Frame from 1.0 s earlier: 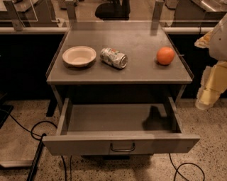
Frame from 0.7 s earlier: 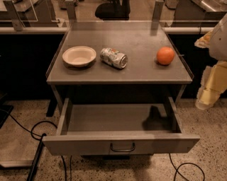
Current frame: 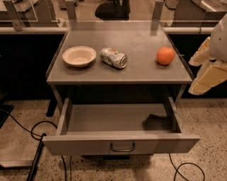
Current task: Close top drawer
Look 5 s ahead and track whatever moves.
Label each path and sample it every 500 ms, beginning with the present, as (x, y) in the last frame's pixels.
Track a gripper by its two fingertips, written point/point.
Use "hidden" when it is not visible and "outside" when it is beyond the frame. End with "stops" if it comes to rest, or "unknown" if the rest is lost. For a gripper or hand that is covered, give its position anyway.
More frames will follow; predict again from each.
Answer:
gray top drawer: (121, 126) (121, 126) (121, 126) (121, 126) (121, 126) (121, 126) (121, 126) (121, 126) (121, 126) (120, 124) (120, 117)
robot gripper with yellow fingers: (190, 63)/(192, 92) (190, 71)/(191, 81) (190, 74)/(191, 77) (188, 97)/(190, 100) (184, 116)/(186, 120) (179, 122)/(181, 126) (162, 141)/(165, 145) (159, 147)/(162, 151) (157, 155)/(160, 159) (155, 150)/(158, 154) (156, 145)/(159, 149)

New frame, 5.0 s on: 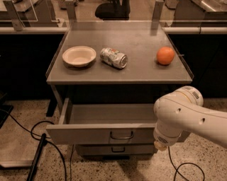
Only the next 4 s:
gray top drawer: (120, 117) (120, 116) (120, 112) (120, 105) (119, 102) (119, 100) (119, 98) (119, 97) (118, 96)
robot gripper with yellow fingers: (156, 145)/(159, 149) (154, 141)/(158, 145) (154, 136)/(157, 140) (155, 131)/(158, 135) (155, 120)/(158, 123) (157, 117)/(160, 121) (158, 115)/(161, 118) (158, 112)/(162, 116) (159, 110)/(163, 113)

